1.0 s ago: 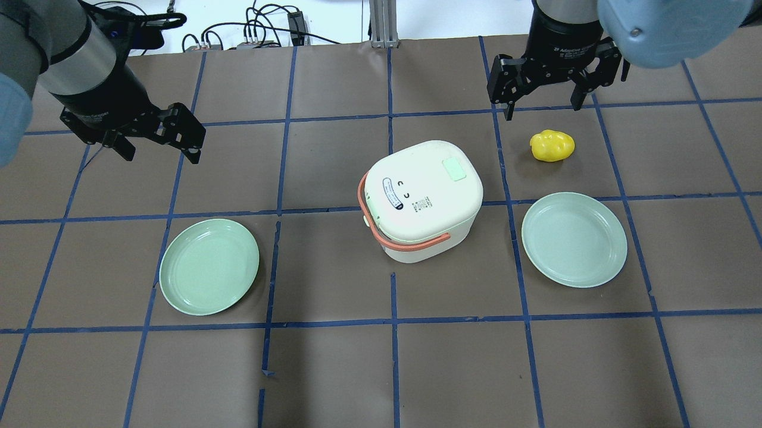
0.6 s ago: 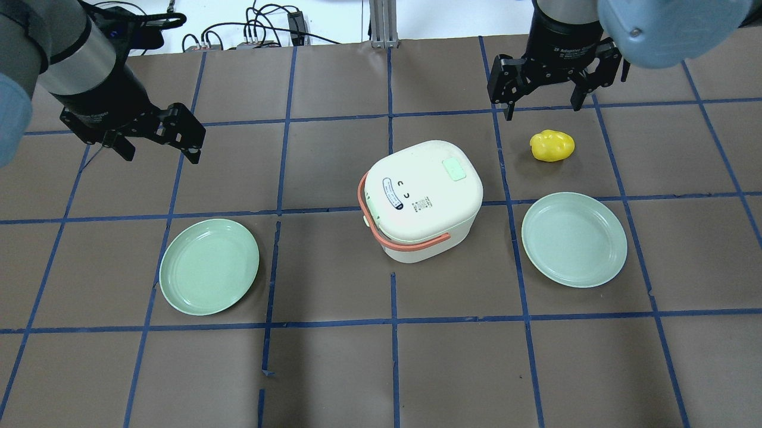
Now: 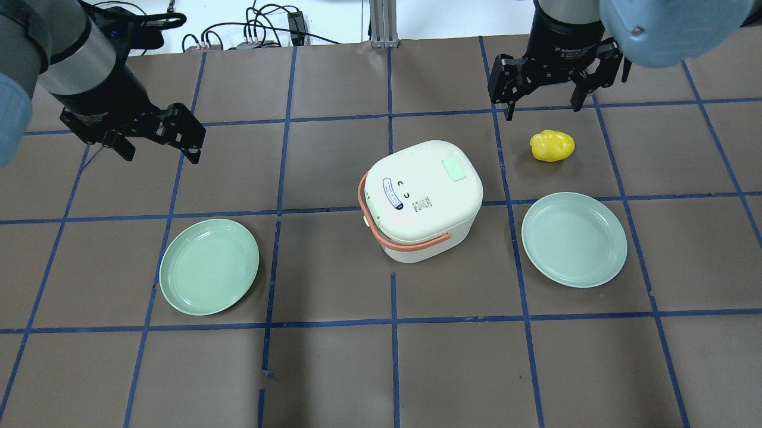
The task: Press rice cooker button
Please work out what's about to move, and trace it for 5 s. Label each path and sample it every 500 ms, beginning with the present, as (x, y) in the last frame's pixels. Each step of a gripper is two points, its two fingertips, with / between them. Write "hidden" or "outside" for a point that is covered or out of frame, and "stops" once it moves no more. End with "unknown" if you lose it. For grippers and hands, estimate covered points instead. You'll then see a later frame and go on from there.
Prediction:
robot's right gripper: (510, 115)/(572, 107) (510, 116)/(572, 108) (505, 116)/(567, 108) (504, 116)/(566, 109) (504, 116)/(566, 109) (503, 116)/(565, 109) (503, 116)/(565, 109) (480, 115)/(541, 112) (452, 128)/(487, 127) (455, 154)/(455, 154) (457, 158)/(457, 158)

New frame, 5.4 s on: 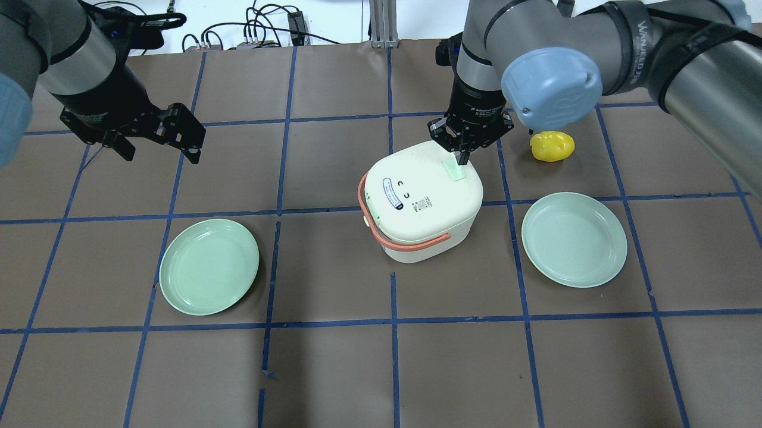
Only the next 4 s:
robot's right gripper: (461, 160)/(461, 160) (459, 164)/(459, 164) (458, 171)/(458, 171) (457, 172)/(457, 172) (457, 172)/(458, 172) (457, 172)/(458, 172) (458, 145)/(470, 144) (497, 92)/(557, 82) (501, 95)/(562, 85)

